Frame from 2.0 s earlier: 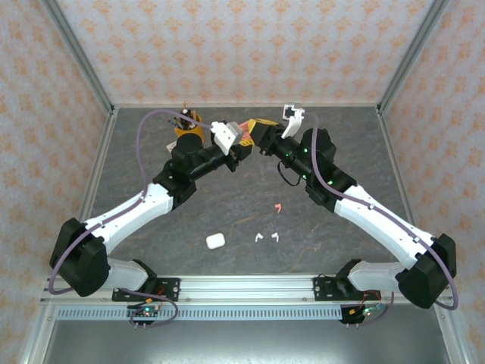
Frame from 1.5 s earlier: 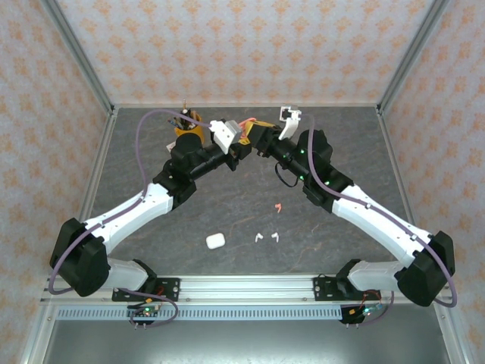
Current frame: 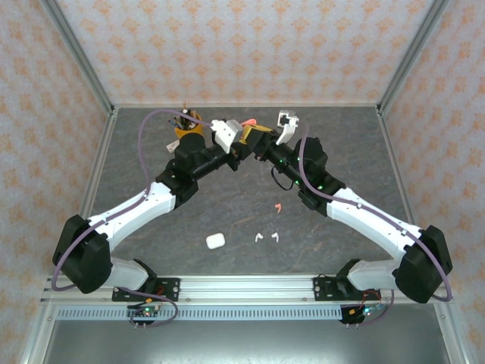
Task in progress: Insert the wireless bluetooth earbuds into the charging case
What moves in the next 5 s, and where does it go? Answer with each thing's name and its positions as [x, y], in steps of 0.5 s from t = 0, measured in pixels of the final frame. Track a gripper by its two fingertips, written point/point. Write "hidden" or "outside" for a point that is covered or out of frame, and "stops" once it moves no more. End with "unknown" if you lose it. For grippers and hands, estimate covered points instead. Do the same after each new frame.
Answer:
pink charging case: [246, 128] [249, 131] [251, 134] [253, 137] [253, 137] [251, 136] [250, 139] [249, 139] [247, 139] [245, 139] [242, 139]
robot's left gripper: [251, 133]/[255, 137] [253, 136]/[257, 140] [256, 140]/[260, 145] [256, 141]/[260, 146] [255, 140]/[259, 146] [253, 140]/[257, 146] [253, 144]/[257, 149] [253, 148]/[257, 153] [255, 148]/[259, 153] [247, 142]/[251, 147] [240, 140]/[245, 145]
robot's right gripper: [246, 128]/[250, 128] [249, 133]/[252, 132] [252, 138]/[256, 137] [254, 139]/[257, 138] [253, 137]/[256, 136] [251, 137]/[254, 136] [249, 142]/[252, 141] [252, 140]/[258, 139] [256, 142]/[269, 141] [281, 156]/[300, 160] [279, 187]/[297, 189]

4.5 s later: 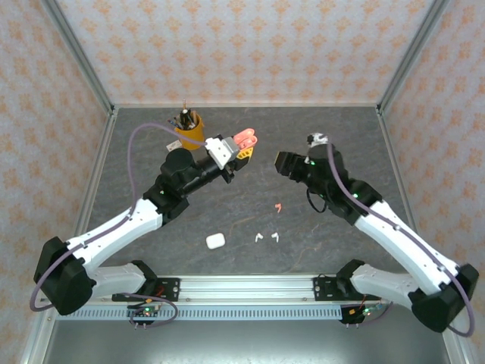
robot's left gripper: [247, 142]/[251, 147] [240, 140]/[245, 145] [240, 141]/[244, 147] [238, 140]/[243, 146] [237, 141]/[242, 146] [237, 141]/[242, 146] [238, 141]/[242, 146] [238, 141]/[243, 146] [240, 143]/[245, 148] [247, 141]/[251, 147] [253, 140]/[257, 146]
robot's right gripper: [282, 156]/[300, 160] [279, 186]/[297, 189] [275, 200]/[290, 202] [272, 206]/[285, 206] [273, 206]/[283, 206] [274, 204]/[282, 205] [276, 204]/[282, 204] [278, 195]/[284, 195] [281, 158]/[288, 159] [280, 125]/[288, 124] [266, 125]/[272, 123]

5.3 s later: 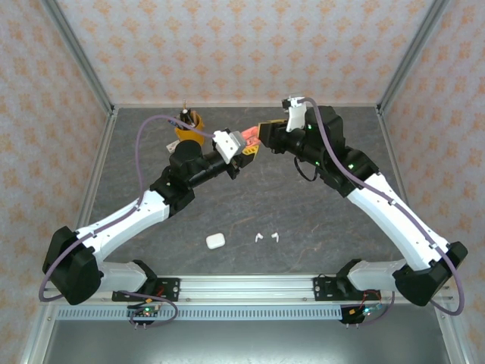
pink charging case: [251, 136] [251, 137] [251, 138] [251, 138] [251, 138] [250, 137] [250, 137] [251, 138] [248, 141] [237, 139] [231, 135]
pink earbud: hidden hidden hidden hidden hidden hidden hidden [271, 190] [272, 168] stops
pink earbud: [249, 142] [249, 142] [249, 143] [249, 143] [248, 143] [247, 142] [247, 141] hidden [246, 146] [236, 144] [230, 141]
robot's left gripper: [253, 140]/[257, 145] [253, 140]/[257, 145] [253, 141]/[257, 146] [253, 142]/[257, 148] [253, 143]/[257, 148] [253, 142]/[257, 147] [253, 141]/[257, 146] [254, 142]/[258, 147] [250, 145]/[254, 149] [239, 144]/[244, 148] [233, 138]/[237, 142]
robot's right gripper: [260, 126]/[267, 124] [256, 128]/[262, 126] [255, 131]/[261, 129] [253, 134]/[260, 131] [253, 133]/[259, 130] [252, 133]/[263, 130] [252, 128]/[266, 126] [250, 125]/[264, 123] [285, 132]/[299, 136] [277, 157]/[291, 160] [268, 159]/[282, 160]

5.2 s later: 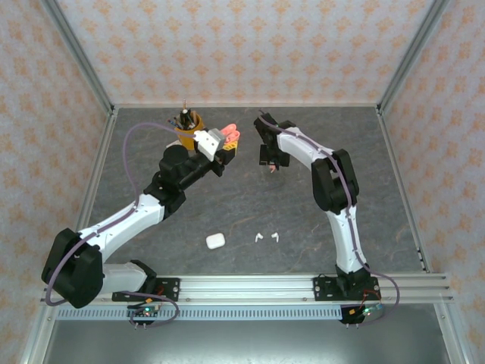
pink charging case: [229, 134] [230, 134] [230, 134] [230, 133] [230, 134] [228, 132] [231, 137] [236, 142] stops
pink earbud: [228, 140] [229, 140] [229, 139] [228, 139] [229, 139] [227, 137] [230, 143] [234, 147] stops
robot's left gripper: [231, 137]/[236, 141] [232, 137]/[236, 141] [232, 137]/[237, 141] [231, 137]/[236, 141] [232, 138]/[237, 142] [231, 136]/[235, 140] [234, 141]/[238, 145] [240, 145]/[244, 150] [243, 147]/[247, 151] stops
robot's right gripper: [267, 163]/[281, 164] [268, 166]/[280, 167] [269, 166]/[279, 166] [269, 166]/[277, 167] [271, 170]/[276, 170] [275, 167]/[280, 167] [277, 137]/[284, 137] [260, 128]/[267, 126] [251, 129]/[257, 127] [246, 134]/[252, 132] [246, 136]/[253, 133]

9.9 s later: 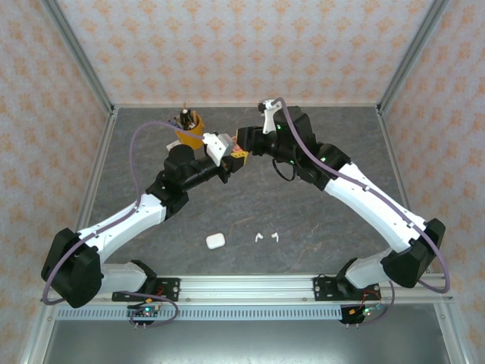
robot's right gripper: [238, 133]/[248, 132] [240, 132]/[250, 131] [239, 134]/[249, 133] [240, 138]/[249, 136] [250, 136]/[259, 135] [239, 139]/[247, 138] [240, 140]/[248, 139] [241, 139]/[249, 138] [242, 144]/[250, 143] [242, 141]/[251, 140] [239, 138]/[248, 136]

